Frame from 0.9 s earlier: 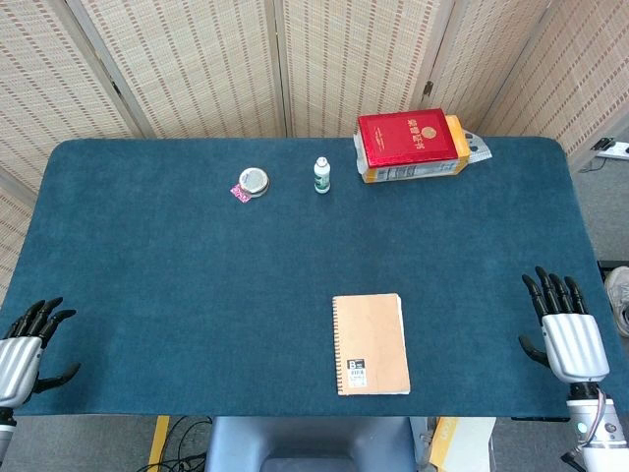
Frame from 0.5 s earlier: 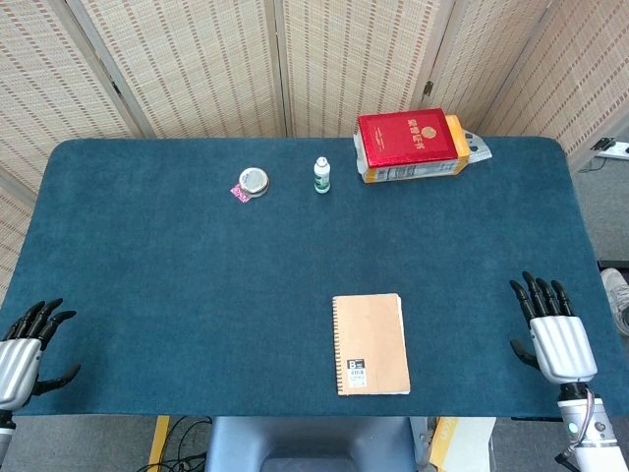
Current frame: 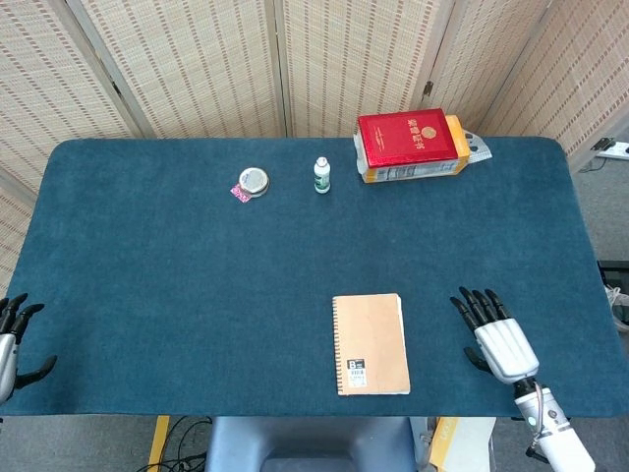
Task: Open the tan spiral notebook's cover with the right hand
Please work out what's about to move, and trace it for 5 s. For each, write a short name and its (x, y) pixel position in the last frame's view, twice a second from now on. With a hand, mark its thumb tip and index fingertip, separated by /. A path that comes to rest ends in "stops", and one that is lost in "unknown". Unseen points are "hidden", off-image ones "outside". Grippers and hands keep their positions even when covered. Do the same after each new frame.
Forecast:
tan spiral notebook: (371, 344) (371, 344) (371, 344) (371, 344) (371, 344) (370, 344) (370, 344) (368, 341) (352, 342) (337, 344) (337, 344)
left robot hand: (55, 357)/(43, 306) (45, 353)/(30, 303) (47, 355)/(32, 304) (47, 356)/(31, 305) (44, 355)/(28, 304) (43, 355)/(26, 304) (26, 351)/(9, 301) outside outside outside outside
right robot hand: (465, 349)/(451, 298) (429, 361)/(410, 315) (421, 360)/(403, 314) (413, 357)/(397, 312) (408, 352)/(392, 307) (404, 348)/(389, 302) (396, 343)/(379, 297) (378, 340)/(351, 290) (334, 324)/(312, 281) (305, 331)/(278, 289) (349, 314)/(327, 268)

